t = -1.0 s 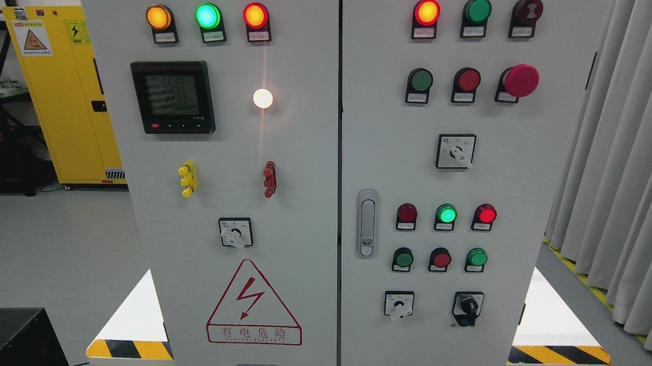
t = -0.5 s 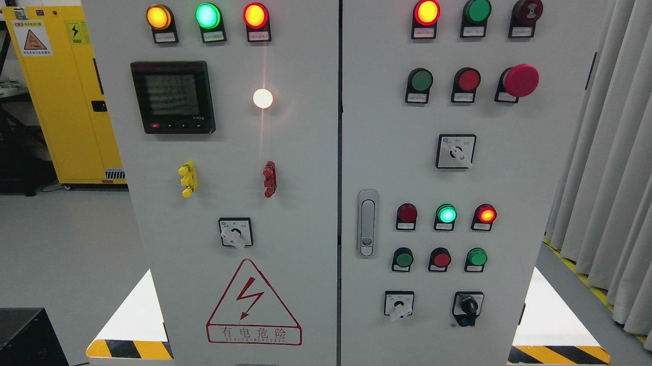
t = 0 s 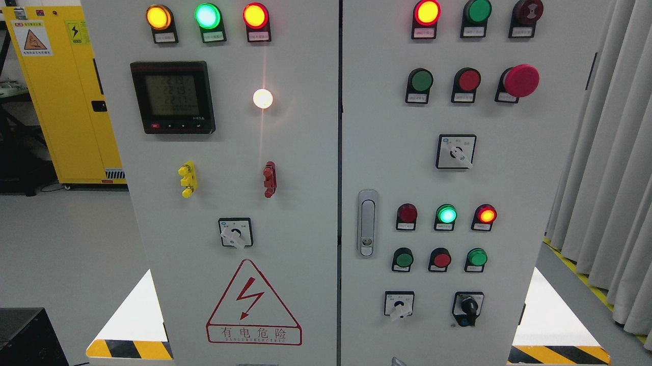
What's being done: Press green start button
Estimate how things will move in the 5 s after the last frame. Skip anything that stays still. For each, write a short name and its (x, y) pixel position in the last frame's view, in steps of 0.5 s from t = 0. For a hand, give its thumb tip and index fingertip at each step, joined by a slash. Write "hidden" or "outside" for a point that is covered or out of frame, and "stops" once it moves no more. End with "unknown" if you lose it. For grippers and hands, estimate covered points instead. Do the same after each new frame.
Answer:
robot hand: (395, 365)/(394, 359) (393, 365)/(393, 330) (398, 348)/(406, 290) (401, 332)/(403, 277) (400, 319)/(400, 267) (400, 314)/(399, 264) (400, 311)/(399, 262) (399, 309)/(398, 261) (399, 308)/(398, 260) (404, 308)/(409, 261) (399, 311)/(402, 262)

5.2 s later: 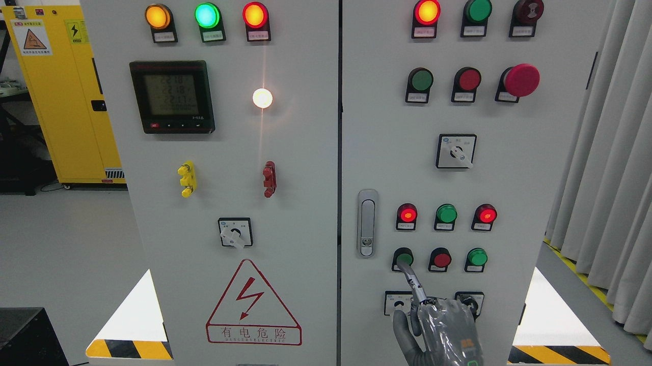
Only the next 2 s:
robot hand: (397, 312)/(399, 262) (399, 324)/(411, 273) (411, 343)/(428, 292) (406, 363)/(432, 308) (418, 365)/(427, 310)

